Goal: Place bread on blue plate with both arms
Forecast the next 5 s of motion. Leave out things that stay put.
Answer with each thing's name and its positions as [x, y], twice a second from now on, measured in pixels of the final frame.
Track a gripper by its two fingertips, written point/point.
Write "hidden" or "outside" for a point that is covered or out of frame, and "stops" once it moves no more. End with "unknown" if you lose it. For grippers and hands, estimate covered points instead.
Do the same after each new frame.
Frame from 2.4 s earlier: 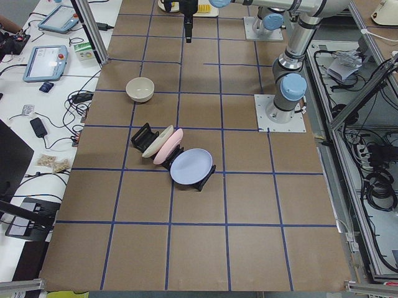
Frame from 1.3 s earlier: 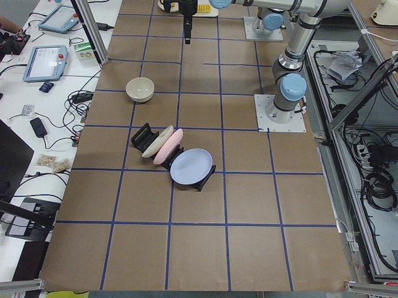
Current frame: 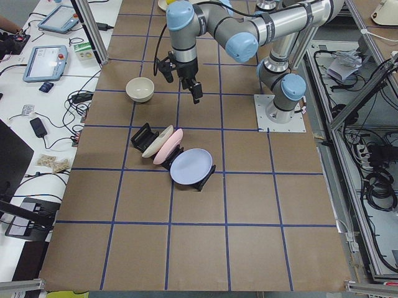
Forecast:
blue plate: [191, 166] [191, 166] [191, 166] [191, 166] [191, 166] [191, 165] [188, 166] [186, 166] [190, 163] [194, 158] [208, 133]
robot's left gripper: [196, 104]/[186, 91] [207, 149]/[193, 137] [213, 172]/[198, 161] [211, 178]/[198, 168] [205, 181]/[195, 173] [202, 180]/[195, 174] [198, 177]/[198, 177] [198, 177]/[198, 177] [200, 175]/[200, 175] [208, 167]/[208, 167] [220, 142]/[220, 142]
robot's right gripper: outside outside [195, 3]/outside [197, 10]/[197, 3] [198, 13]/[198, 7] [199, 13]/[199, 10] [199, 4]/[199, 3] outside stops

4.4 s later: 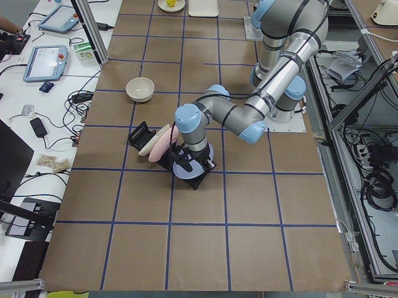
blue plate: [193, 161] [206, 136] [202, 102] [196, 73] [191, 68] [186, 62] stops
yellow ridged bread: hidden hidden hidden hidden hidden hidden hidden [199, 1] [195, 17] [192, 32] [191, 45]
robot's left gripper: [207, 169]/[207, 169] [219, 146]/[219, 146] [214, 108]/[214, 108] [199, 78]/[199, 78] [189, 67]/[189, 67] [191, 65]/[191, 65] [192, 67]/[190, 64] [183, 71]/[177, 59] [180, 64]/[177, 50] [188, 46]/[187, 32] [197, 45]/[197, 33]
robot's right gripper: outside outside outside outside outside outside outside [194, 1]/outside [189, 16]/[190, 15] [188, 41]/[188, 40] [185, 60]/[185, 59]

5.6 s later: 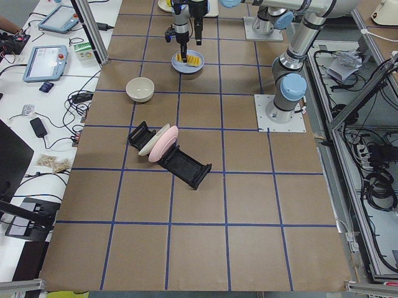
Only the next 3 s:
robot's right gripper: [186, 63]/[186, 60] [187, 65]/[188, 57] [186, 56]/[187, 47] [183, 25]/[186, 17] [184, 0]/outside outside outside

